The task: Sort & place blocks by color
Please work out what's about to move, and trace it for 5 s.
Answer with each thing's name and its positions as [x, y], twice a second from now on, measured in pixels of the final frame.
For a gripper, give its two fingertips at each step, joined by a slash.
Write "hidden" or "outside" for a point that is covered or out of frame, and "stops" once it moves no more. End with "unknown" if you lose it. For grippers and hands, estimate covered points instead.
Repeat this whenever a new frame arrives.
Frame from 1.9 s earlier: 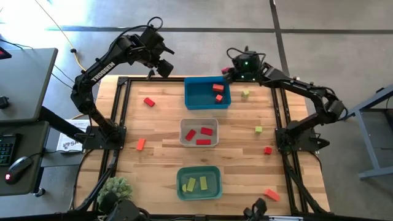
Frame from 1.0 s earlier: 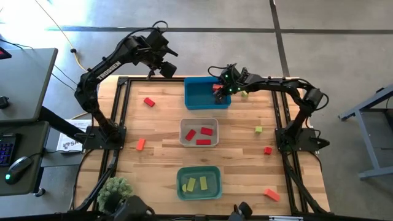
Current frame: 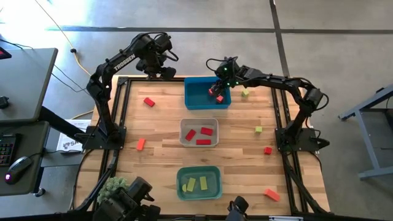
robot's left gripper: [156, 78]/[163, 81] [156, 78]/[164, 79] [154, 78]/[162, 77] [154, 79]/[161, 77] [155, 95]/[160, 90] [153, 100]/[159, 96] [150, 103]/[155, 98] [148, 104]/[153, 100] [150, 106]/[155, 102] [149, 103]/[156, 101] [154, 93]/[162, 95]
robot's right gripper: [212, 86]/[217, 82] [212, 85]/[216, 81] [215, 79]/[218, 74] stops

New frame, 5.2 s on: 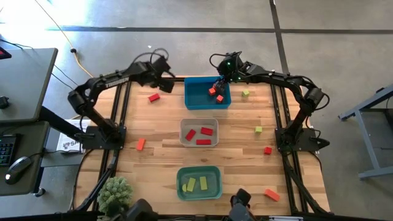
robot's left gripper: [155, 83]/[162, 86] [150, 58]/[156, 63] [150, 68]/[155, 74] [148, 80]/[152, 86] [153, 82]/[155, 89] [152, 92]/[154, 98] [153, 93]/[155, 99] [154, 94]/[157, 100] [154, 95]/[156, 100] [155, 95]/[156, 98] [157, 91]/[159, 94]

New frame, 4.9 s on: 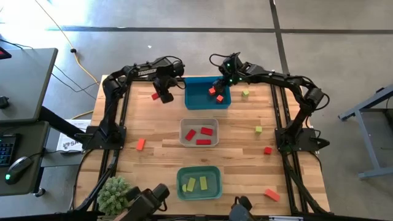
red rectangular block: [157, 95] [160, 93] hidden hidden hidden hidden [197, 136] stops
robot's left gripper: [157, 93]/[159, 96] [163, 91]/[165, 94] [178, 103]/[179, 106] [189, 116]/[190, 119] [195, 126]/[197, 129] [194, 131]/[197, 135] [194, 124]/[196, 131] [189, 118]/[190, 126] [182, 111]/[182, 120] [182, 109]/[182, 118] [182, 105]/[182, 113]
robot's right gripper: [214, 85]/[219, 82] [218, 90]/[223, 87] [223, 106]/[228, 101] [230, 113]/[233, 107] [235, 113]/[238, 106] [235, 113]/[240, 107] [238, 115]/[244, 110] [248, 123]/[255, 119] [254, 126]/[262, 124] [257, 128]/[265, 126] [259, 118]/[267, 117]

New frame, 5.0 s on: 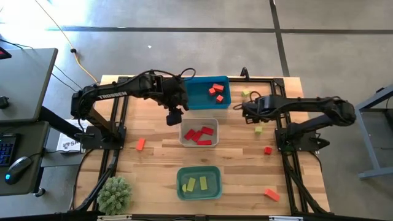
green cube: [259, 130] [259, 130] [259, 130] hidden hidden hidden hidden hidden [211, 173] [213, 177] [212, 180]
robot's right gripper: [259, 118]/[267, 117] [259, 116]/[267, 116] [257, 121]/[266, 121] [255, 127]/[264, 128] [255, 130]/[264, 131] [252, 131]/[256, 131] [232, 126]/[235, 126] [212, 138]/[213, 136] [208, 171]/[209, 169] [209, 176]/[211, 172] [209, 177]/[212, 173]

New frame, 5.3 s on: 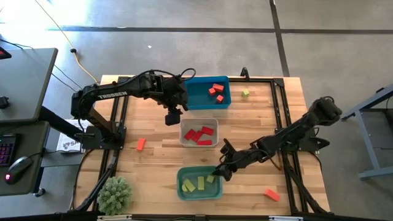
red cube: hidden hidden hidden hidden hidden hidden hidden hidden hidden [249, 123] [238, 113]
robot's left gripper: [182, 105]/[182, 113] [182, 105]/[182, 113] [184, 104]/[185, 112] [186, 103]/[187, 111] [187, 102]/[188, 111] [187, 102]/[188, 111] [187, 102]/[188, 111] [188, 102]/[189, 110] [188, 102]/[189, 110] [192, 100]/[194, 108] [192, 100]/[194, 108]
robot's right gripper: [213, 173]/[215, 169] [240, 156]/[246, 154] [260, 147]/[268, 147] [266, 147]/[274, 148] [267, 146]/[275, 148] [267, 146]/[275, 147] [266, 147]/[274, 148] [265, 150]/[273, 151] [264, 150]/[268, 150] [248, 126]/[252, 126] [235, 113]/[238, 112]

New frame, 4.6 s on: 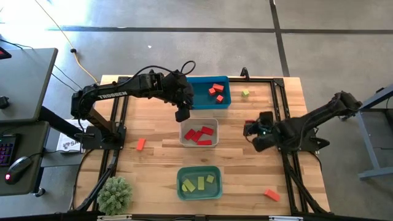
red cube: [249, 123] [234, 111] [220, 106] [212, 113] [208, 123] [209, 125] [211, 128] stops
robot's left gripper: [192, 100]/[194, 108] [192, 100]/[194, 107] [191, 100]/[195, 107] [191, 104]/[195, 111] [185, 109]/[189, 115] [178, 111]/[183, 117] [162, 118]/[169, 123] [155, 128]/[162, 133] [145, 138]/[153, 142] [140, 140]/[147, 142] [135, 143]/[142, 144]
robot's right gripper: [247, 122]/[251, 122] [231, 111]/[234, 109] [218, 107]/[219, 103] [211, 117]/[211, 113] [208, 125]/[208, 122] [208, 126]/[209, 122] [208, 121]/[208, 117] [208, 121]/[209, 117] [208, 127]/[209, 123] [209, 132]/[209, 128] [209, 132]/[209, 128]

